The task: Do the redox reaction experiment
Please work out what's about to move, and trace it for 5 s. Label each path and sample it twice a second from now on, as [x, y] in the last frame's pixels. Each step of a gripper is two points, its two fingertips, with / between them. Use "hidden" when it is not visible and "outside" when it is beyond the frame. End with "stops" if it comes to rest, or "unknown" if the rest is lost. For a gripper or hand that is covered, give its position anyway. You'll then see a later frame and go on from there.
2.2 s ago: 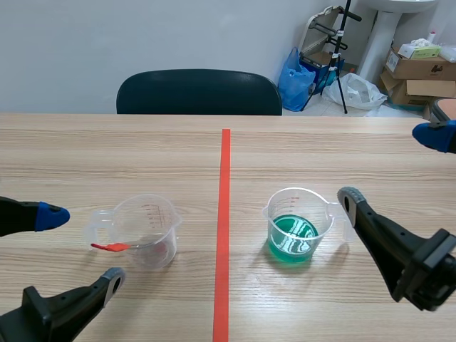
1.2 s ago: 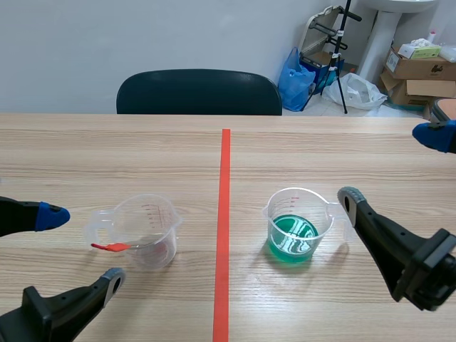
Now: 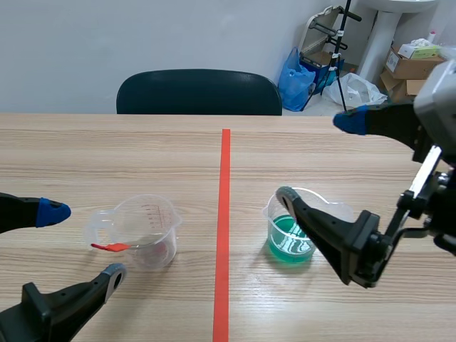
metal strip with red tab: [127, 247] [127, 247] [127, 247] [127, 247] [127, 245] [129, 236] [132, 219] [135, 201] [110, 177] [103, 133] [95, 127]
robot's left gripper: [59, 211]/[112, 258] outside/[37, 261] outside outside stops
robot's right gripper: [287, 189]/[339, 122] [236, 218]/[276, 151] [179, 233]/[209, 159] [107, 275]/[136, 184] [109, 253]/[136, 172] [118, 218]/[134, 175] [122, 194]/[123, 191] [123, 173]/[123, 172] [94, 131]/[95, 130] [81, 79]/[83, 78] [71, 66]/[73, 65]

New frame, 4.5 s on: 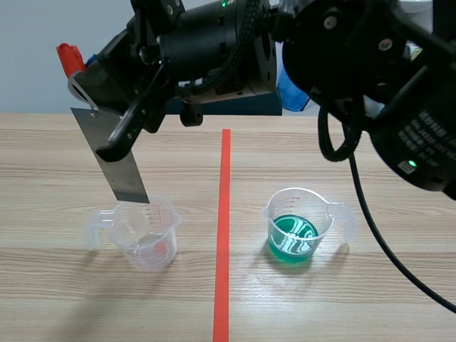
metal strip with red tab: [103, 133] [95, 127] [98, 130] [98, 130] [98, 130] [98, 130] [98, 130] [98, 130] [98, 130] [108, 127] [157, 115]
robot's right gripper: [81, 79]/[83, 78] [71, 66]/[73, 65] [73, 69]/[75, 68] [74, 69]/[75, 68] [74, 69]/[75, 68] [74, 69]/[75, 68] [73, 69]/[75, 68] [73, 69]/[75, 68] [73, 69]/[75, 68] [73, 69]/[75, 68] [123, 46]/[125, 45]

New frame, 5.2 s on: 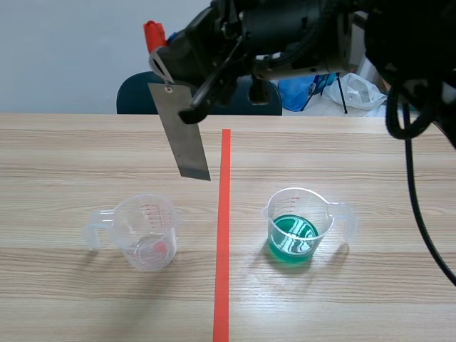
metal strip with red tab: [176, 110] [253, 115] [289, 130] [326, 146] [325, 142] stops
robot's right gripper: [167, 57]/[168, 56] [263, 56]/[264, 54] [328, 66]/[329, 65] [338, 94]/[339, 93] [337, 88]/[338, 87] stops

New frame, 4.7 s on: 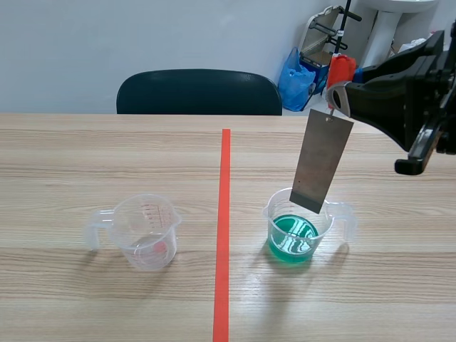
robot's left gripper: outside outside outside outside [66, 148]/[66, 148] [156, 170]/[156, 170] [223, 177]/[223, 177] [259, 173]/[259, 173] [269, 169]/[269, 169] [269, 169]/[269, 169] [216, 166]/[216, 166]

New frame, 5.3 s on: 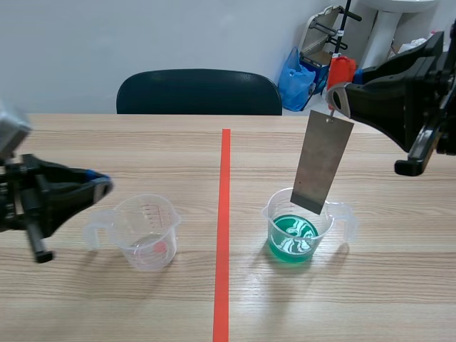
robot's left gripper: [102, 176]/[102, 176] outside outside outside stops

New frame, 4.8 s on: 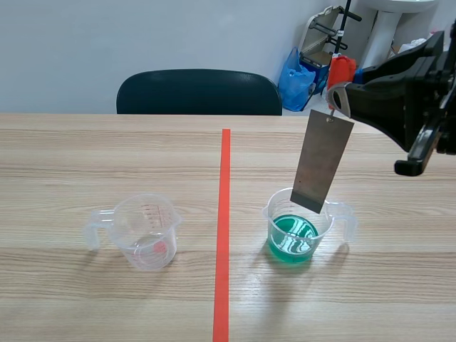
metal strip with red tab: [324, 140] [324, 140] [316, 156] [305, 185] [304, 191] [303, 195] stops
robot's right gripper: [338, 90]/[339, 88] [338, 90]/[339, 88] [330, 111]/[331, 110] [313, 149]/[314, 148] [310, 160]/[311, 159] stops

